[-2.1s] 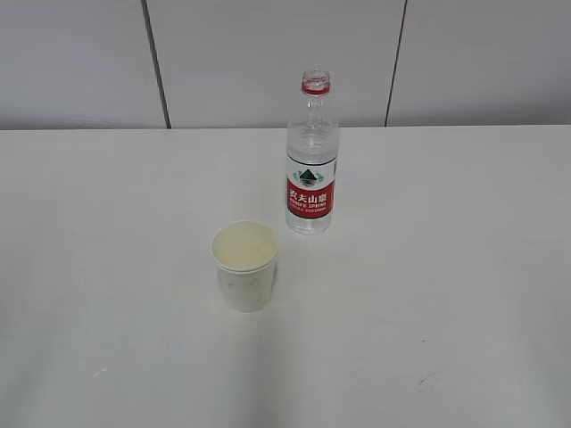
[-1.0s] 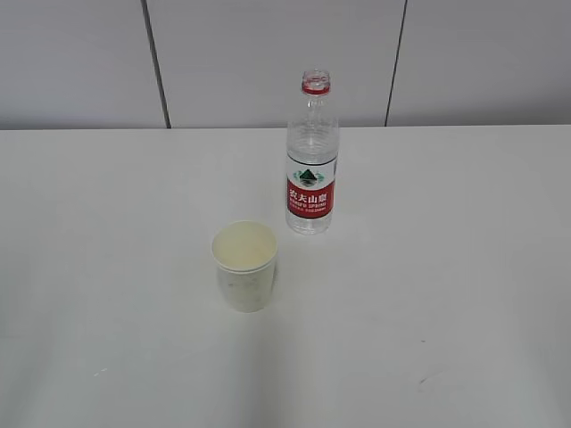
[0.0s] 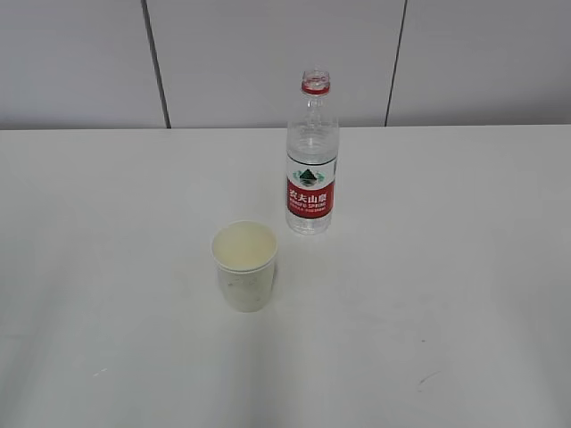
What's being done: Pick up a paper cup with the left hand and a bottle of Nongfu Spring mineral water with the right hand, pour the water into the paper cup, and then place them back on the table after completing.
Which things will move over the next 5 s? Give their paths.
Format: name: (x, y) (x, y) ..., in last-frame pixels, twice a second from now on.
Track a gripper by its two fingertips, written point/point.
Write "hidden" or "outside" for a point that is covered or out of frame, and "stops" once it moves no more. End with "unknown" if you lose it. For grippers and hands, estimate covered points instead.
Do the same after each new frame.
robot's left gripper: outside outside outside (6, 142)/(56, 152) (65, 175)/(107, 185) (124, 217)/(159, 231) (163, 247)/(191, 269) (165, 266)/(192, 288) (165, 271)/(197, 297) (207, 257)/(237, 291) (224, 250)/(253, 280)
robot's right gripper: outside outside outside (508, 149)/(568, 128) (440, 170)/(489, 148) (396, 218)/(436, 197) (391, 224)/(430, 203) (387, 227)/(425, 204) stops

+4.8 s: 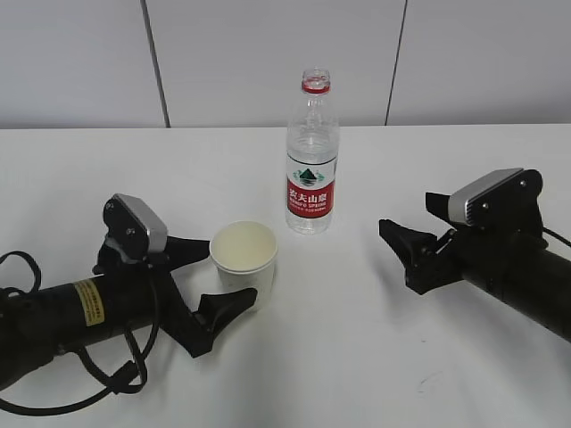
white paper cup: (244, 266) (240, 260) (231, 253) (222, 246) (219, 243) (216, 240) (212, 236) (209, 229) (216, 216) (232, 222) (235, 220)
clear water bottle with red label: (312, 155) (312, 155) (312, 155) (312, 155) (312, 155) (312, 155) (312, 155) (312, 153) (310, 150) (301, 143) (298, 137)
robot's left gripper: (217, 260)/(247, 292) (235, 244)/(262, 274) (238, 246)/(259, 269) (213, 235)/(235, 254) (212, 234)/(233, 253) (212, 231)/(233, 250) (209, 229)/(230, 247) (203, 225)/(225, 241) (212, 210)/(234, 226) (227, 206)/(249, 224) (230, 209)/(251, 227)
robot's right gripper: (386, 227)/(424, 203) (386, 227)/(424, 204) (385, 225)/(423, 201) (366, 214)/(401, 190) (332, 209)/(362, 187) (306, 195)/(332, 173) (296, 188)/(324, 163) (291, 186)/(314, 167) (294, 182)/(314, 165) (291, 169)/(307, 143) (289, 144)/(302, 113)

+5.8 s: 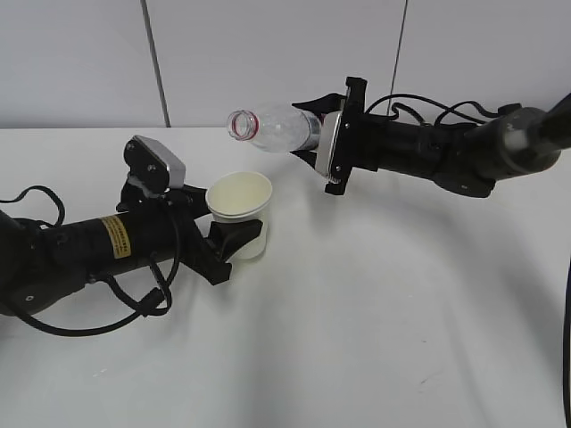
white paper cup: (239, 216) (238, 217) (236, 222) (236, 223) (236, 223) (236, 223) (236, 224) (237, 224) (235, 210) (225, 204) (224, 215)
clear water bottle with red label: (293, 128) (293, 131) (294, 129) (294, 120) (292, 115) (292, 117) (292, 119) (292, 116) (295, 116) (305, 97) (305, 109)
robot's left gripper: (234, 206)/(255, 225) (233, 207)/(253, 227) (230, 212)/(251, 232) (230, 213)/(251, 232) (230, 213)/(251, 232) (230, 212)/(251, 232) (230, 212)/(251, 232) (231, 213)/(251, 233) (231, 197)/(252, 216) (219, 197)/(241, 213) (220, 210)/(242, 226)
robot's right gripper: (290, 144)/(296, 110) (296, 142)/(300, 109) (300, 137)/(302, 104) (299, 119)/(300, 87) (299, 117)/(299, 85) (299, 115)/(298, 84) (300, 115)/(298, 84) (299, 113)/(298, 81) (299, 129)/(305, 96) (295, 125)/(313, 104) (289, 139)/(308, 124)

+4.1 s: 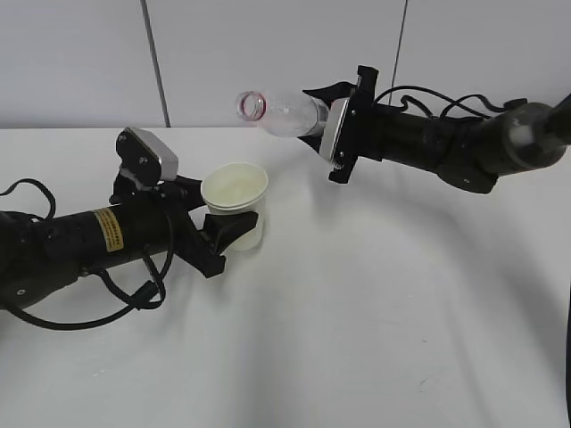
white paper cup: (235, 206) (222, 203) (225, 219) (220, 215) stops
clear water bottle with red label: (296, 116) (307, 91) (305, 115) (307, 138) (307, 147) stops
robot's left gripper: (230, 197)/(251, 216) (217, 195)/(239, 210) (222, 212)/(243, 227) (215, 207)/(237, 222) (207, 202)/(236, 221) (178, 214)/(211, 235) (93, 199)/(133, 212) (42, 184)/(86, 194) (29, 166)/(73, 174) (7, 161)/(49, 166) outside/(22, 180)
robot's right gripper: (299, 130)/(308, 98) (294, 123)/(313, 106) (289, 145)/(307, 130) (288, 167)/(306, 151) (287, 179)/(309, 157) (321, 196)/(347, 174) (398, 167)/(430, 154) (451, 133)/(488, 124) (498, 120)/(539, 109) (545, 133)/outside (527, 89)/outside

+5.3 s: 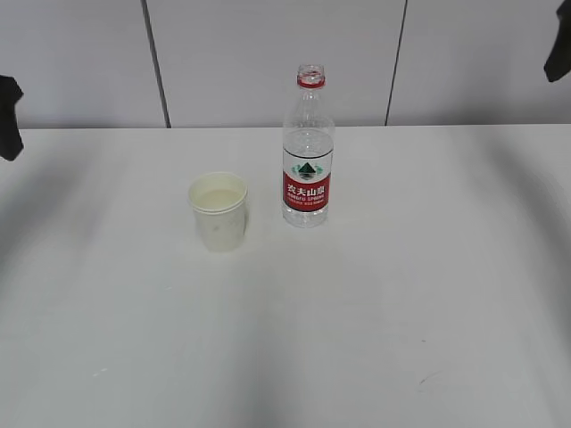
robot's left gripper: outside/(3, 142) outside outside stops
robot's right gripper: (557, 74)/outside outside outside stops

